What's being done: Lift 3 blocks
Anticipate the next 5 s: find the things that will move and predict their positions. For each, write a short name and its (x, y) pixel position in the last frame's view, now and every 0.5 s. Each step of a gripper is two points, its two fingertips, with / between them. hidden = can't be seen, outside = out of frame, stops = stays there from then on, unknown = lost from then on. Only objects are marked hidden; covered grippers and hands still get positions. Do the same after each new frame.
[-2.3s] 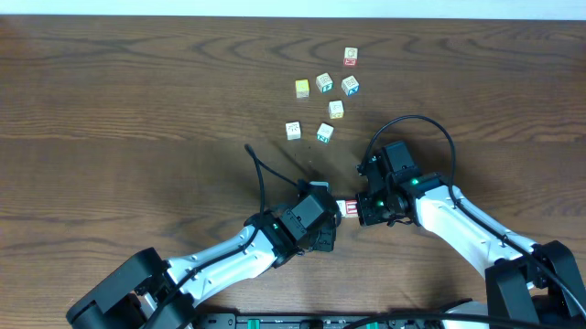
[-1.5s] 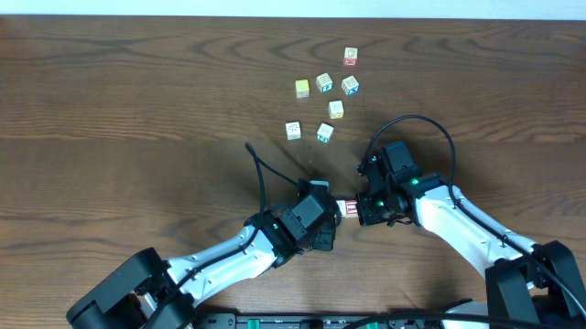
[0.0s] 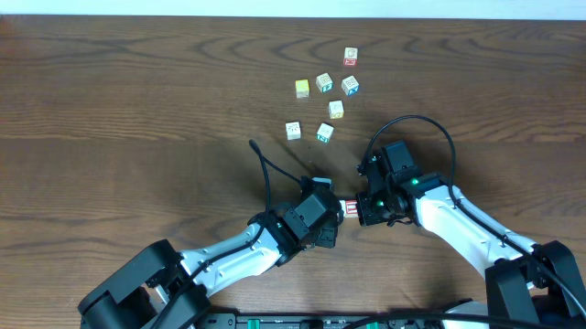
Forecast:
robot's left gripper: (329, 225)/(331, 225) (329, 224)/(331, 223) (331, 222)/(332, 222) (313, 239)/(314, 239) (298, 215)/(299, 215) (309, 213)/(310, 213) (311, 213)/(312, 213) (312, 215)/(313, 215) (312, 216)/(314, 216) (313, 217)/(314, 217) (313, 222)/(315, 221)

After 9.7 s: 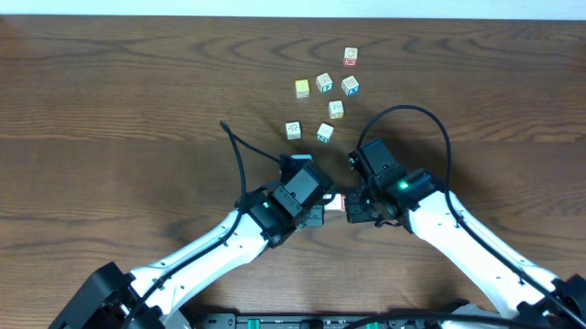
white picture block: (321, 202) (322, 198) (322, 196) (323, 194) (323, 190) (323, 185) (321, 183) stops
white picture block: (335, 202) (336, 199) (337, 196) (338, 194) (338, 190) (338, 185) (337, 183) stops
red letter block: (348, 203) (350, 200) (351, 197) (351, 195) (352, 191) (353, 186) (353, 184) stops
robot's left gripper: (311, 205)/(312, 205) (312, 203)/(313, 203) (312, 200)/(314, 200) (312, 196)/(313, 196) (313, 192)/(314, 192) (312, 189)/(313, 188) (311, 185)/(313, 185) stops
robot's right gripper: (355, 206)/(355, 206) (356, 204)/(356, 204) (357, 201)/(357, 201) (357, 198)/(357, 198) (358, 195)/(358, 195) (359, 190)/(359, 190) (360, 187)/(360, 187) stops

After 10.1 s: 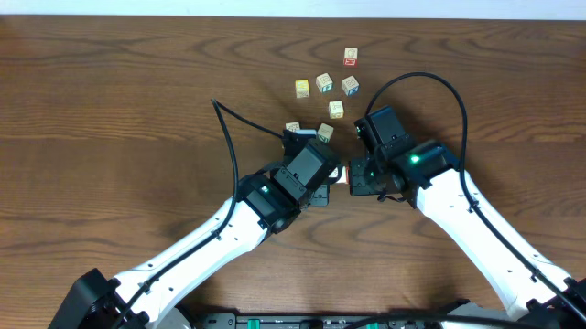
white picture block: (341, 175) (342, 173) (342, 175) (340, 181) (338, 187) (336, 194) (335, 196) (332, 199) stops
red letter block: (353, 175) (355, 173) (354, 175) (352, 181) (351, 187) (350, 194) (348, 196) stops
robot's left gripper: (313, 180)/(315, 180) (316, 178)/(318, 178) (316, 180)/(318, 180) (317, 185)/(318, 184) (315, 192)/(317, 192) (314, 201)/(315, 200) (314, 207)/(315, 206) (306, 210)/(308, 209) (260, 180)/(262, 180) (131, 197)/(136, 194) (47, 252)/(74, 230)
robot's right gripper: (360, 178)/(360, 178) (361, 177)/(361, 177) (361, 179)/(361, 179) (361, 183)/(361, 183) (358, 189)/(358, 189) (356, 196)/(356, 196) (354, 202)/(354, 202) (356, 206)/(356, 206) (392, 176)/(392, 176) (450, 151)/(456, 151) (477, 225)/(543, 229)

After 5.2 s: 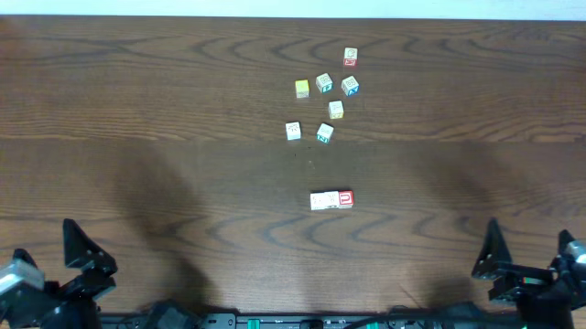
robot's left gripper: (32, 249)/(69, 222) (29, 247)/(70, 218) (31, 248)/(71, 218) (112, 198)/(135, 179) (130, 206)/(151, 186) (131, 205)/(155, 185) stops
robot's right gripper: (493, 220)/(562, 232) (496, 233)/(564, 249) (489, 245)/(556, 260) (488, 245)/(555, 260) (488, 245)/(555, 259) (488, 245)/(555, 259) (491, 242)/(559, 257) (439, 188)/(498, 186) (423, 191)/(475, 190) stops

